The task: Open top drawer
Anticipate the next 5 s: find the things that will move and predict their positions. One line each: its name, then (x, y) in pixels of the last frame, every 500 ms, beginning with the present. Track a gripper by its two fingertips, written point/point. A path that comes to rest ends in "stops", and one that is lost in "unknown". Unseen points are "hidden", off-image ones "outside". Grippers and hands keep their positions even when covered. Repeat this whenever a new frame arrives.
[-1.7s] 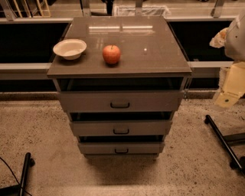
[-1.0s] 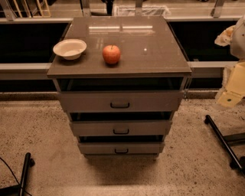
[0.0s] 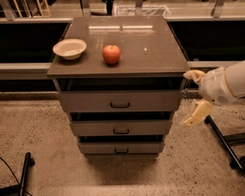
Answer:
robot gripper with yellow fingers: (185, 75)/(183, 124) (179, 77)/(182, 126) (173, 79)/(181, 127) (165, 88)/(178, 131) (164, 89)/(175, 130) (162, 87)/(170, 126) (159, 86)/(166, 123) (158, 87)/(163, 120) (158, 88)/(161, 116) (157, 90)/(161, 116) (155, 94)/(161, 121)

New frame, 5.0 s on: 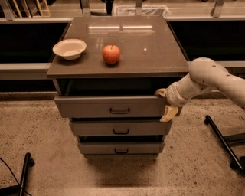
grey drawer with black handle: (120, 98) (120, 100) (120, 103) (120, 108) (120, 108) (120, 108) (120, 108) (120, 108) (120, 108) (120, 108) (120, 111)
robot gripper with yellow fingers: (155, 94)/(161, 121) (154, 99)/(162, 127) (153, 104)/(163, 134) (151, 110)/(165, 139) (149, 105)/(159, 128) (149, 102)/(153, 114) (152, 99)/(153, 102) (150, 101)/(151, 104) (149, 103)/(150, 106) (148, 109)/(149, 112) (149, 115)/(150, 118)

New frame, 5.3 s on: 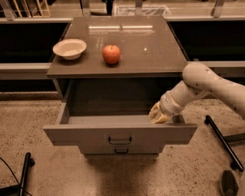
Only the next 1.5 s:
grey drawer with black handle: (120, 113) (120, 117) (120, 122) (120, 124)
robot gripper with yellow fingers: (149, 119)/(151, 122) (148, 126)/(150, 130) (148, 134)/(150, 138) (147, 139)/(149, 143)

